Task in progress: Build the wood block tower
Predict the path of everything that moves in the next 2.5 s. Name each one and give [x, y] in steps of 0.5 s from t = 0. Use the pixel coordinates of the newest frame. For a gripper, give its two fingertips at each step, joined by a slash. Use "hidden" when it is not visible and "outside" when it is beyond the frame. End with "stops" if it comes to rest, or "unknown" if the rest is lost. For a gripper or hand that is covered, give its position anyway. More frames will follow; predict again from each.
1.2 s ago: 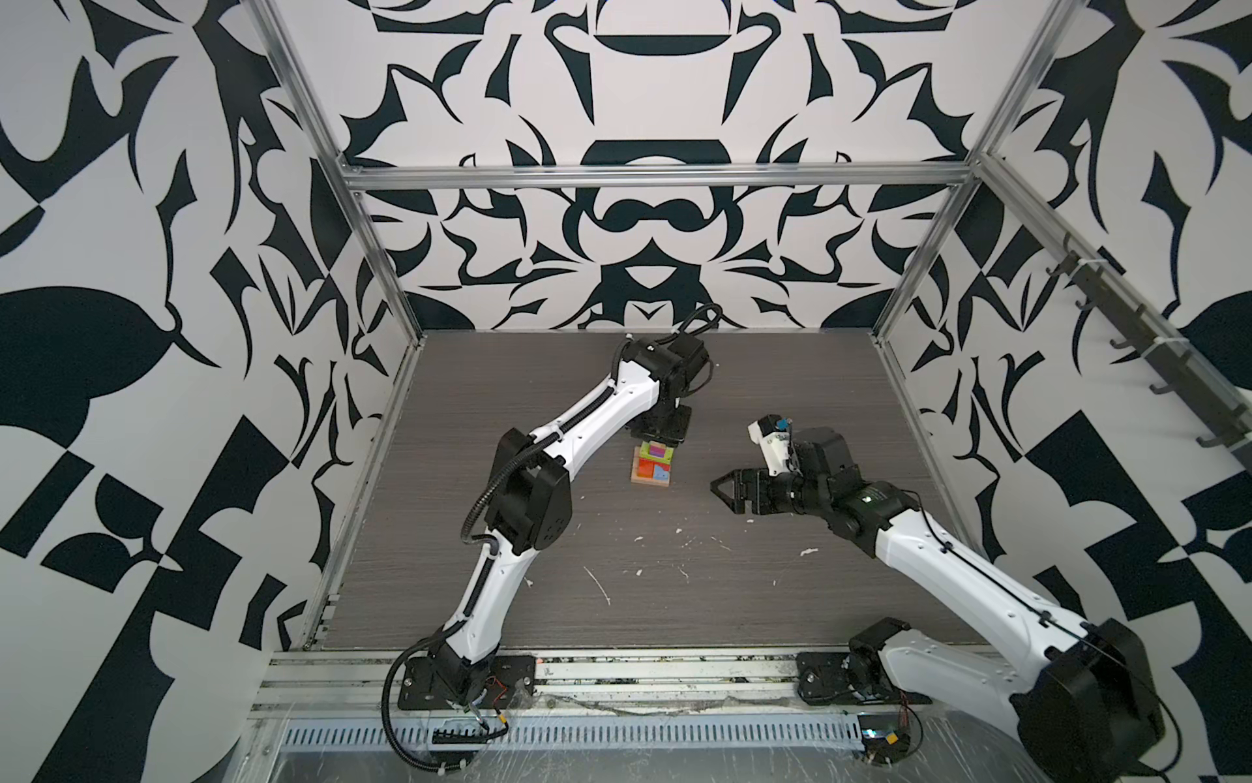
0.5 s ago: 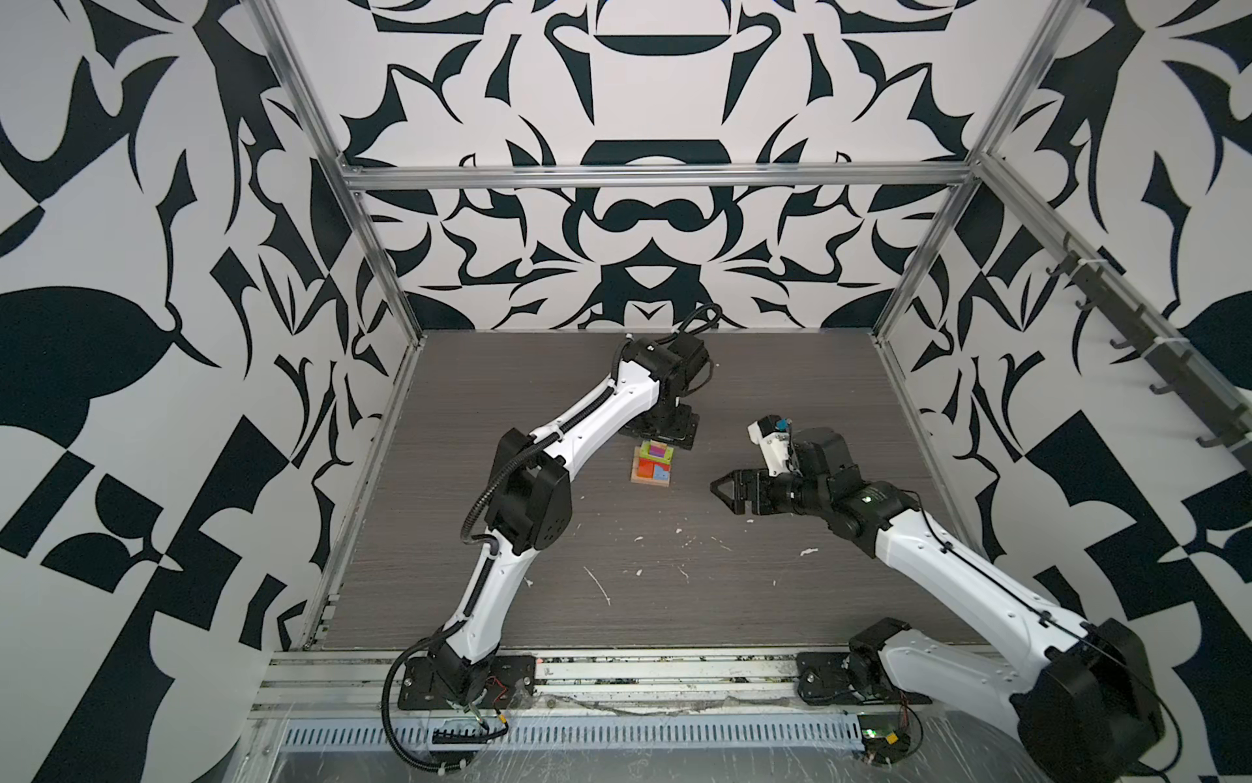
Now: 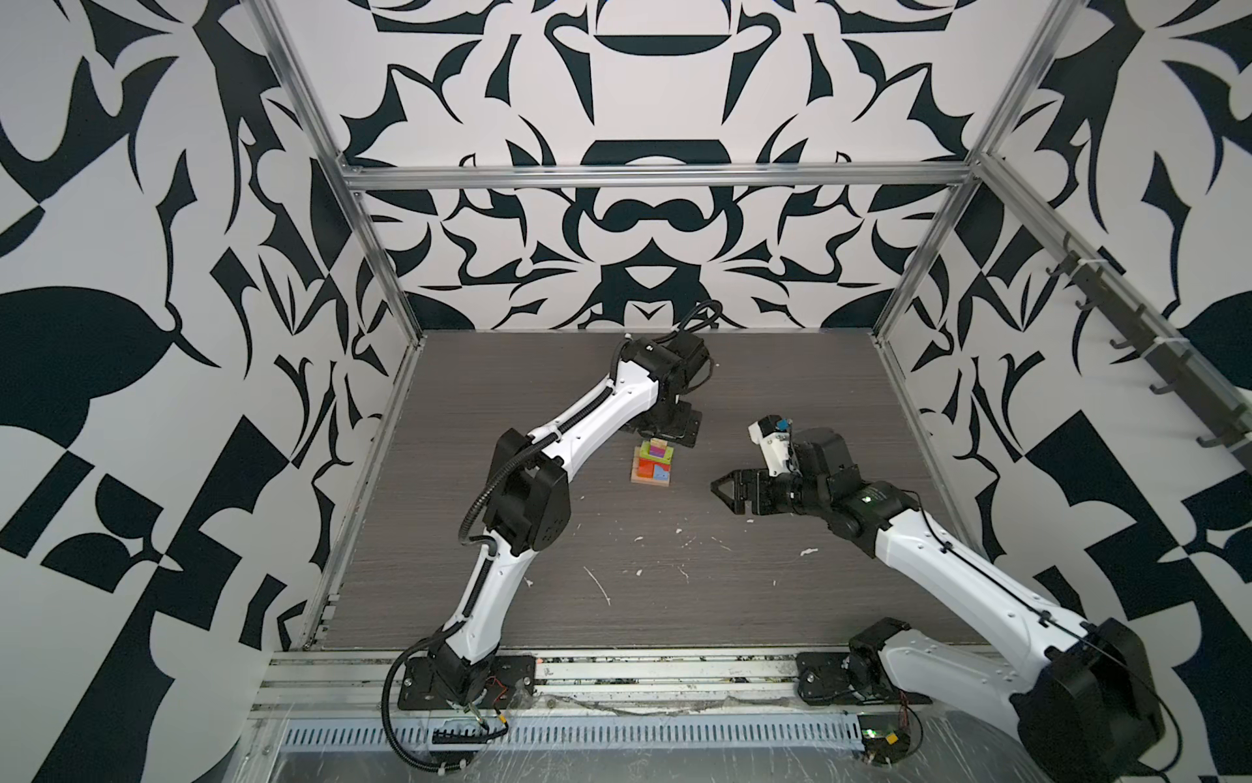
robot's left gripper: [634, 428]/[683, 440] [621, 404]/[673, 414] [548, 392]/[601, 391] [460, 431]/[511, 420] [437, 452]/[487, 438] [440, 465]/[488, 450]
robot's right gripper: [712, 487]/[747, 485] [718, 478]/[758, 474] [723, 463]/[767, 453] [763, 447]/[815, 441] [779, 448]/[830, 444] [799, 457]/[850, 460]

